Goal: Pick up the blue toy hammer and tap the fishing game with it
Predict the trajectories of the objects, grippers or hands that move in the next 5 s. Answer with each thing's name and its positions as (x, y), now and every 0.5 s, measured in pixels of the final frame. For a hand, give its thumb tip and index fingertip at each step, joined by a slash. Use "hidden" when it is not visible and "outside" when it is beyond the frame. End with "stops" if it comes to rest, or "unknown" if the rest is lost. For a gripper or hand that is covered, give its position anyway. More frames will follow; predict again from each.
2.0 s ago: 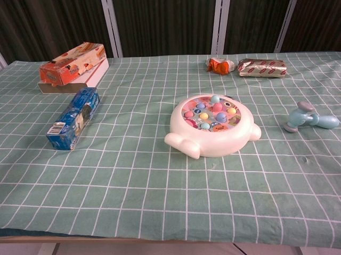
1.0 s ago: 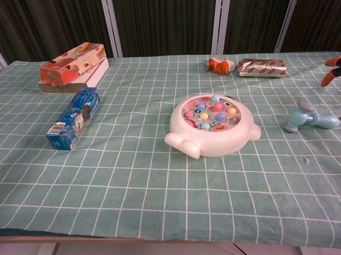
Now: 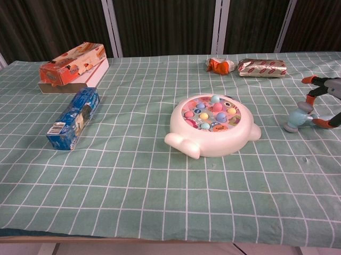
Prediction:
blue toy hammer: (310, 118) (310, 118) (310, 118) (310, 118) (312, 118) (312, 118) (312, 117) (313, 95) (285, 72) (244, 81) (233, 96)
robot hand with orange fingertips: (313, 121)/(309, 107) (310, 121)/(307, 109) (309, 122)/(307, 110) (309, 121)/(308, 112) (310, 121)/(311, 114) (310, 121)/(311, 114) (310, 121)/(312, 113) (313, 99)/(315, 92) (287, 76)/(287, 68) (249, 84)/(246, 75) (239, 97)/(234, 89)

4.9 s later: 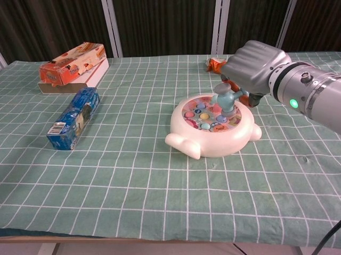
blue toy hammer: (233, 97) (232, 93) (226, 87) (229, 90) (249, 65) (306, 80) (319, 106) (321, 115) (326, 116) stops
robot hand with orange fingertips: (239, 98)/(234, 90) (238, 94)/(233, 86) (231, 89)/(227, 81) (235, 91)/(230, 83) (253, 68)/(250, 59) (309, 84)/(308, 75) (319, 111)/(319, 103) (321, 120)/(321, 111) (326, 123)/(323, 110) (331, 124)/(325, 106) (339, 117)/(329, 94)

